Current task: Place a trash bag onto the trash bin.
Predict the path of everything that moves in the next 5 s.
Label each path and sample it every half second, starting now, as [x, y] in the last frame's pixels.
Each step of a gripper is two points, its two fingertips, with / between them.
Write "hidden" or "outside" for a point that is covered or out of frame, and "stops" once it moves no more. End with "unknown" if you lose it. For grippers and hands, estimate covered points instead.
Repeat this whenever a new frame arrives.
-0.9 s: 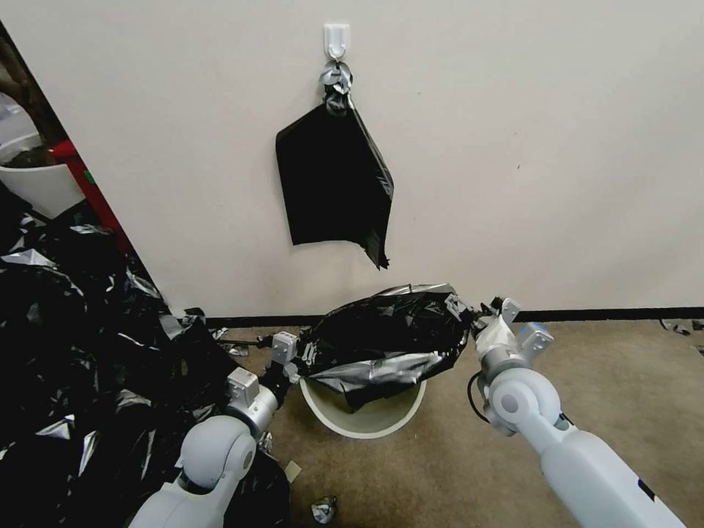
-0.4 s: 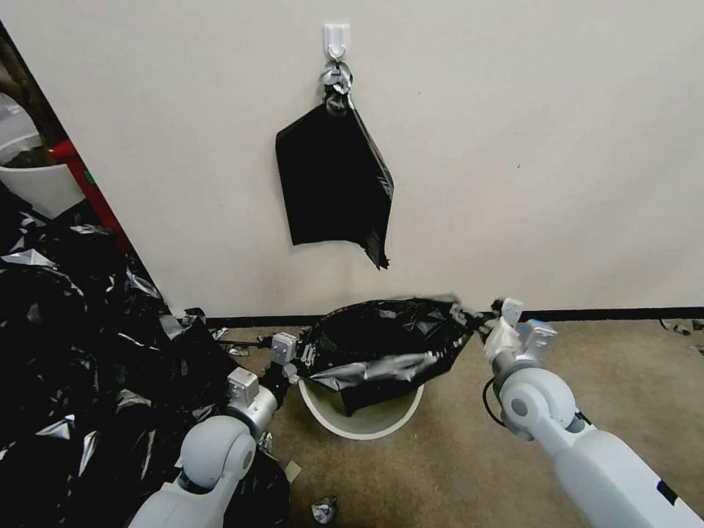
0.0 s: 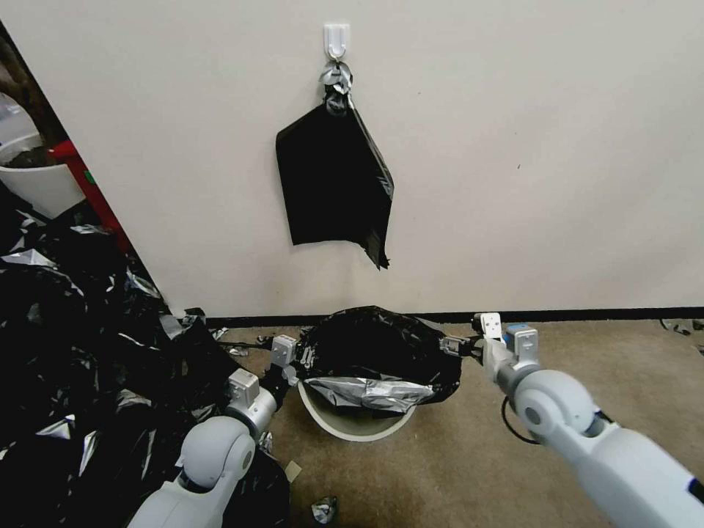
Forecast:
black trash bag: [380, 359] [371, 348] [366, 338] [367, 335] [366, 339] [366, 344] [373, 343] [372, 339] [367, 347] [370, 359] [373, 371]
white round trash bin: [360, 378] [354, 368] [353, 357] [354, 354] [355, 350] [359, 346] [369, 343] [369, 342] [365, 349] [368, 360] [371, 372]
robot's left gripper: [320, 331]/[322, 332] [317, 330]/[319, 331] [302, 318]/[304, 319] [303, 318]/[306, 318] [304, 316]/[306, 316] [304, 311]/[307, 311] [314, 310]/[317, 310] [320, 319]/[323, 319] [312, 313]/[314, 313] [314, 324]/[316, 324] [325, 343]/[327, 344]
robot's right gripper: [477, 325]/[436, 329] [467, 305]/[429, 319] [414, 328]/[375, 370] [408, 337]/[377, 379] [388, 362]/[379, 376] [362, 420]/[362, 420] [358, 428]/[358, 428] [389, 388]/[389, 388] [401, 450]/[401, 471] [378, 366]/[369, 399] [364, 309]/[363, 309]

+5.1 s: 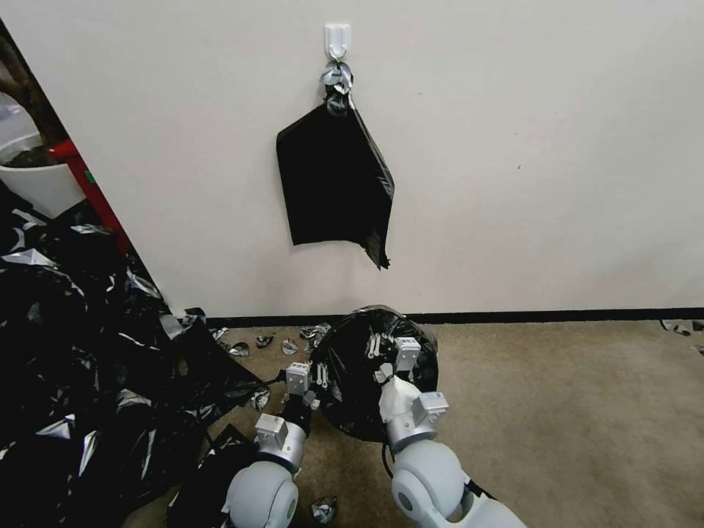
black trash bag: [374, 373] [384, 378] [393, 384] [402, 389] [406, 393] [409, 390] [371, 376] [340, 396] [333, 403] stops
white round trash bin: [372, 374] [381, 379] [390, 383] [397, 388] [402, 391] [403, 389] [369, 377] [340, 396] [333, 402] stops
robot's left gripper: [326, 343]/[328, 344] [329, 342]/[331, 342] [337, 346]/[340, 347] [345, 347]/[347, 348] [349, 347]/[352, 348] [351, 346]/[354, 346] [331, 345]/[333, 345] [288, 380]/[290, 379] [268, 391]/[290, 381] [202, 308]/[252, 301] [182, 283]/[234, 282]
robot's right gripper: [371, 315]/[371, 315] [384, 330]/[384, 330] [381, 353]/[381, 353] [391, 358]/[390, 358] [373, 372]/[373, 372] [387, 364]/[387, 364] [375, 367]/[358, 373] [444, 277]/[394, 281] [445, 296]/[391, 298] [495, 287]/[439, 287] [528, 300]/[471, 295]

